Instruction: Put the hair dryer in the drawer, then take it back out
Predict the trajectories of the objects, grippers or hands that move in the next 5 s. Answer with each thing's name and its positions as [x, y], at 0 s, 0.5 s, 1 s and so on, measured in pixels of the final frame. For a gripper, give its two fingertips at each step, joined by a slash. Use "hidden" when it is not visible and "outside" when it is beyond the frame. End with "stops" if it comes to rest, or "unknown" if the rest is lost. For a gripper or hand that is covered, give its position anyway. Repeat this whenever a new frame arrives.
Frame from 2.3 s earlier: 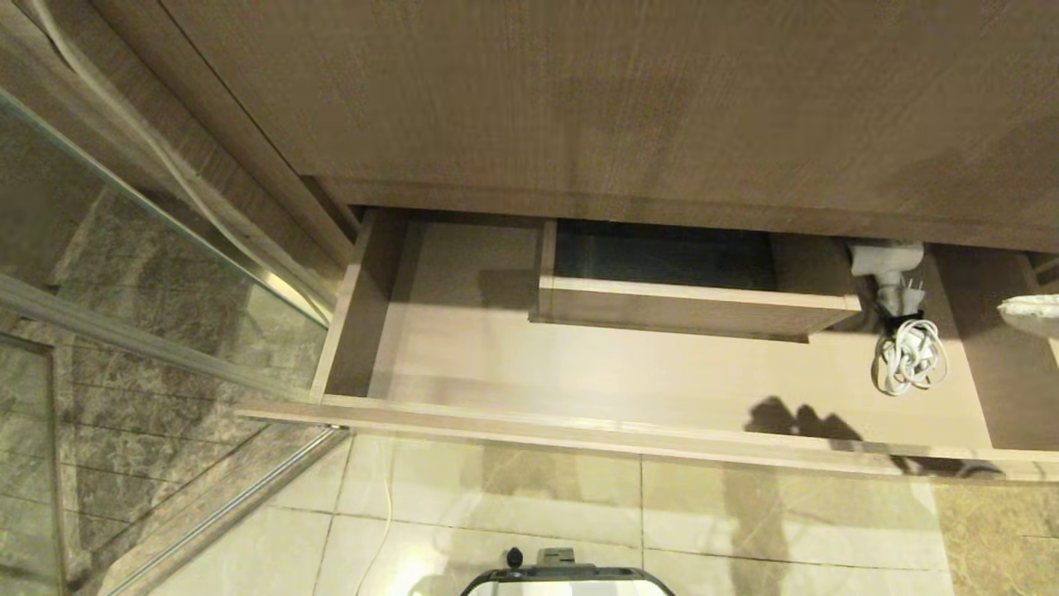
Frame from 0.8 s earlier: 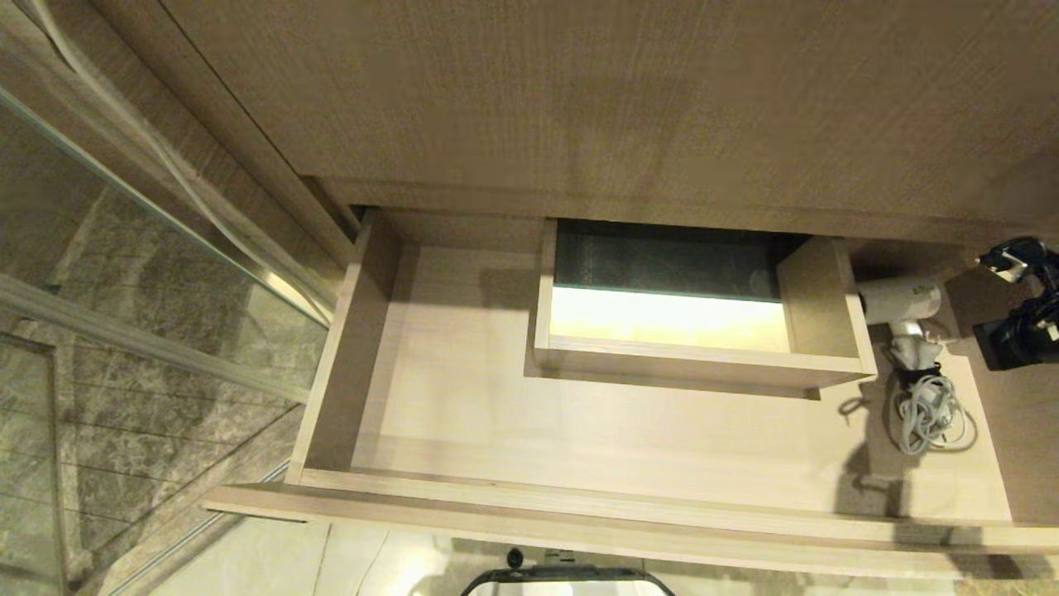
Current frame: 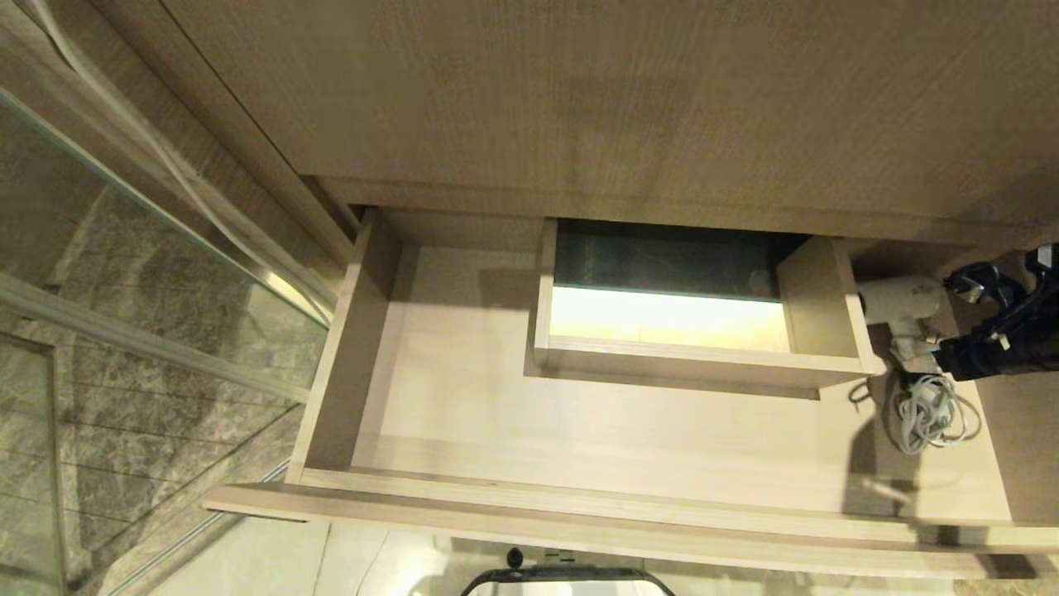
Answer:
white hair dryer: [910, 334] [905, 334] [903, 334] [924, 334] [944, 334] [971, 330] [1009, 318] [1038, 307] hidden hidden hidden
robot's right gripper: [900, 362]/[957, 348] [877, 362]/[933, 350] [869, 353]/[895, 347] [873, 343]/[896, 337] [903, 350]/[929, 342] [967, 366]/[1000, 355] [1057, 377]/outside outside outside outside outside

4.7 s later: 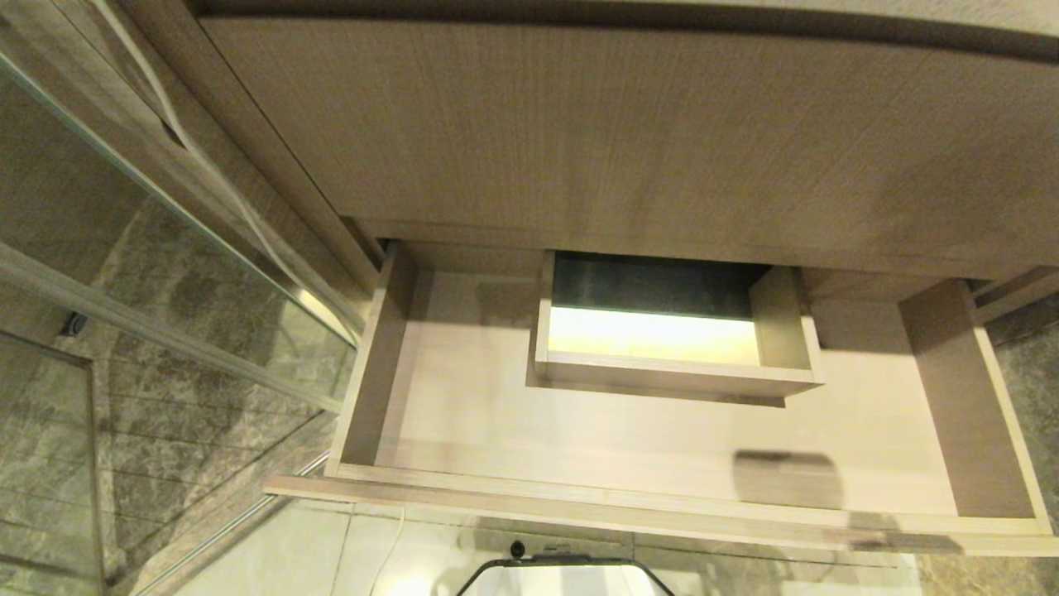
white hair dryer: hidden hidden hidden hidden hidden hidden hidden [998, 116] [984, 200] [970, 246] [949, 273]
wooden drawer: [662, 406] [660, 415] [657, 424] [649, 427] [652, 450] [655, 482] [658, 515] [659, 523] stops
robot's right gripper: outside outside outside outside outside outside outside outside [1015, 283]/[1008, 230] [1004, 317]/[989, 264] [972, 345]/[952, 291]

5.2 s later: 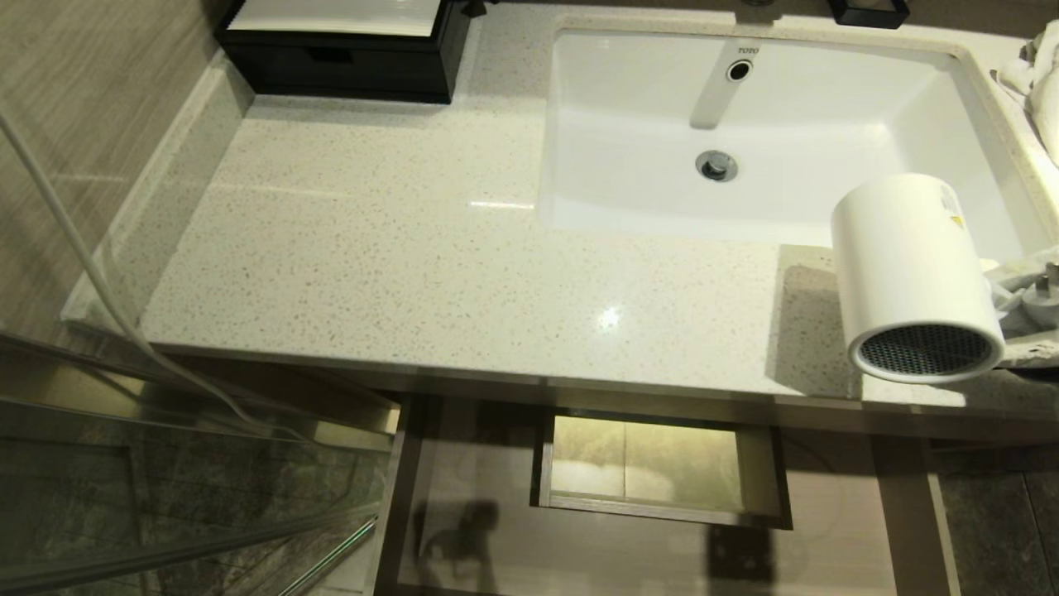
white hair dryer: [938, 285] [913, 292] [903, 295] [898, 300] [892, 308] [892, 308] [892, 308] [892, 308] [879, 276] [854, 217] [829, 158]
wooden drawer: [659, 523] [659, 523] [659, 523] [659, 523] [659, 523] [659, 523] [659, 523] [659, 523] [657, 508] [654, 481] [651, 450]
robot's right gripper: [957, 348]/[938, 296] [924, 342]/[906, 295] [919, 335]/[902, 289] [934, 358]/[910, 293] [948, 375]/[912, 276] [989, 376]/[955, 255] [1040, 291]/[1036, 239] outside outside outside outside

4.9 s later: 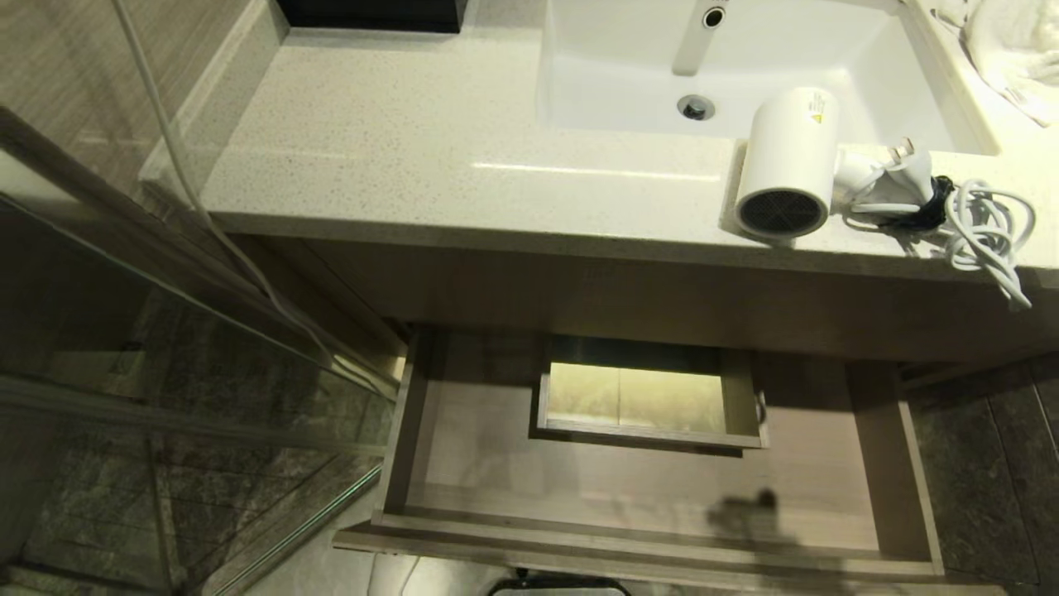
white hair dryer: [836, 174] [811, 116] [822, 70] [861, 18] hidden hidden hidden hidden hidden hidden hidden
wooden drawer: [652, 460] [649, 423] [652, 406] [658, 403] [662, 396] [665, 390] [663, 384] [608, 382] [533, 386] stops
robot's right gripper: outside outside outside outside outside outside outside outside outside outside [1041, 541]/[1043, 540]

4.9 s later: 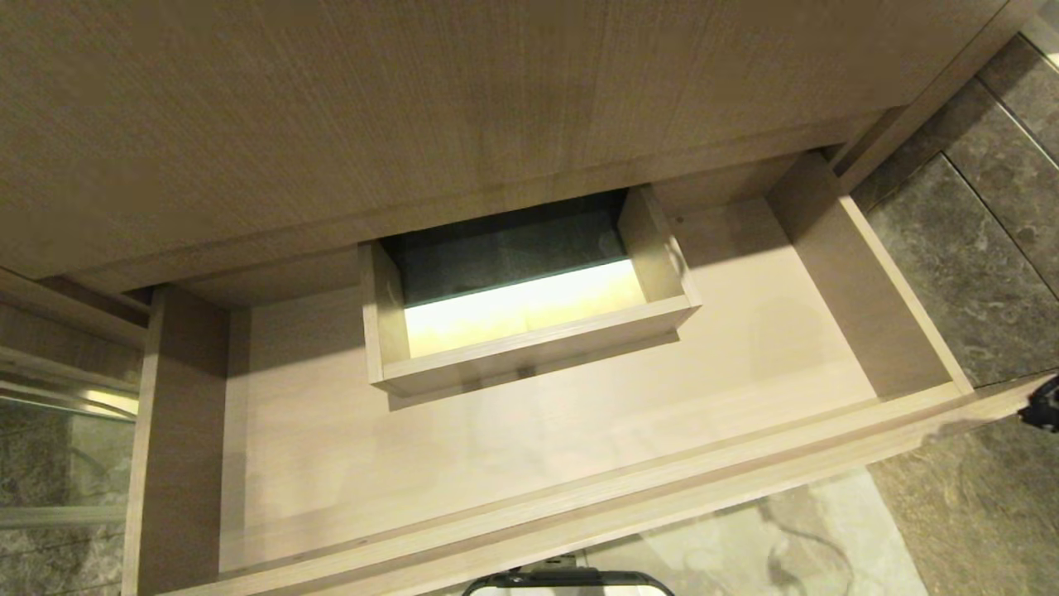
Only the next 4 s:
wooden drawer: [533, 386] [525, 357] [516, 329] [505, 272] [501, 244] stops
robot's right gripper: [1056, 549]/[1057, 548] [953, 464]/[955, 463] [893, 365]/[894, 364] [892, 223]/[895, 223] [934, 355]/[936, 354] [1016, 515]/[1019, 514] [1057, 589]/outside outside outside

